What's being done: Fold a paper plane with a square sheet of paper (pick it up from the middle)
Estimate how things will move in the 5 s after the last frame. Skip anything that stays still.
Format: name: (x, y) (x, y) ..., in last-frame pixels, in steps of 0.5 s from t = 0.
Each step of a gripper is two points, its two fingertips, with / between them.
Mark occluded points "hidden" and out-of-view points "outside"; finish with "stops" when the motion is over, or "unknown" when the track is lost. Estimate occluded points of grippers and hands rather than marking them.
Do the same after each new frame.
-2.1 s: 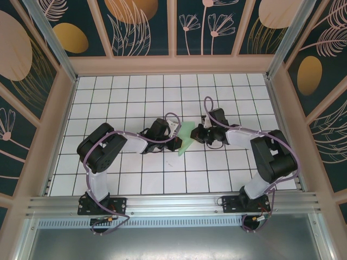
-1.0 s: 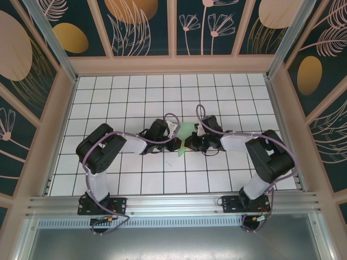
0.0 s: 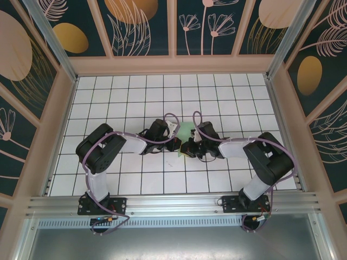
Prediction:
robot's right gripper: (180, 151)/(181, 152) (179, 153)/(180, 153) (177, 153)/(178, 154) (177, 154)/(178, 155) (179, 151)/(180, 151) (182, 149)/(183, 150) (185, 146)/(186, 147) (189, 138)/(190, 138) (189, 140)/(190, 140) (191, 137)/(192, 138) (193, 134)/(194, 134)

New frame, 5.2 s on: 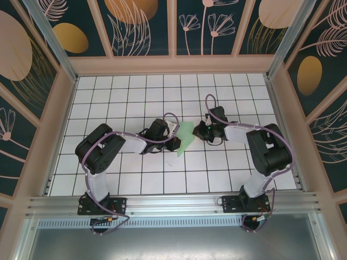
robot's left gripper: (180, 144)/(181, 144) (180, 144)/(180, 144) (173, 133)/(180, 134) (184, 135)/(185, 135) (180, 142)/(180, 142) (179, 144)/(179, 144) (177, 144)/(178, 144) (176, 143)/(178, 144) (175, 142)/(176, 142) (176, 143)/(176, 143) (175, 135)/(178, 135)

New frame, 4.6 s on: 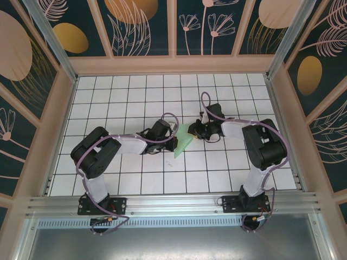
robot's left gripper: (176, 143)/(176, 143) (175, 133)/(180, 134) (180, 144)/(187, 148) (179, 143)/(185, 146) (180, 142)/(182, 144) (182, 143)/(182, 143) (179, 143)/(179, 143) (183, 141)/(184, 141) (182, 144)/(182, 144) stops
robot's right gripper: (188, 132)/(190, 134) (187, 133)/(187, 133) (186, 132)/(187, 132) (187, 132)/(187, 132) (187, 131)/(187, 132) (186, 130)/(189, 131) (193, 128)/(197, 131) (192, 137)/(193, 138) stops

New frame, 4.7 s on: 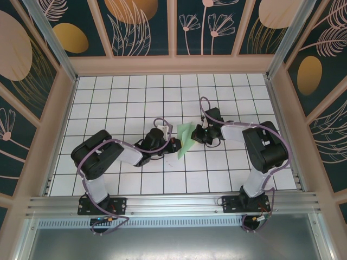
robot's right gripper: (192, 138)/(193, 139) (192, 138)/(193, 139) (191, 138)/(192, 138) (191, 138)/(192, 138) (190, 133)/(191, 134) (183, 139)/(184, 139) (182, 139)/(182, 139) (184, 142)/(184, 142) (180, 146)/(180, 147) (179, 148)/(180, 148) (184, 144)/(184, 144)

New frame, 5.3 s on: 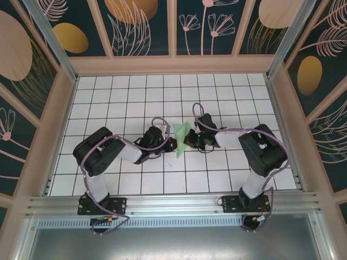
robot's right gripper: (185, 143)/(185, 143) (185, 142)/(185, 142) (181, 140)/(182, 140) (180, 144)/(180, 144) (180, 148)/(180, 148) (178, 149)/(178, 149) (178, 149)/(179, 149) (178, 149)/(178, 149) (177, 150)/(178, 150) (177, 150)/(177, 151) (175, 152)/(176, 153)

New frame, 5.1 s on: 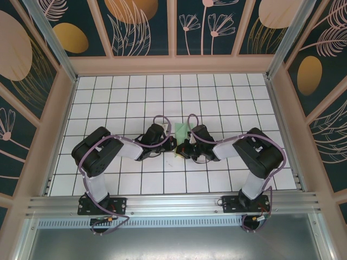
robot's left gripper: (176, 143)/(176, 143) (176, 143)/(176, 143) (176, 142)/(177, 142) (177, 142)/(177, 142) (177, 142)/(177, 142) (178, 142)/(178, 142) (178, 141)/(178, 141) (178, 140)/(179, 140) (178, 140)/(179, 140) (170, 136)/(176, 136) (172, 136)/(175, 136)
robot's right gripper: (175, 152)/(176, 153) (185, 137)/(185, 137) (183, 137)/(184, 137) (185, 126)/(185, 126) (186, 131)/(187, 131) (188, 121)/(188, 121) (187, 124)/(187, 124) (189, 119)/(189, 119) (196, 113)/(197, 114) (183, 126)/(184, 127) (181, 130)/(182, 130)

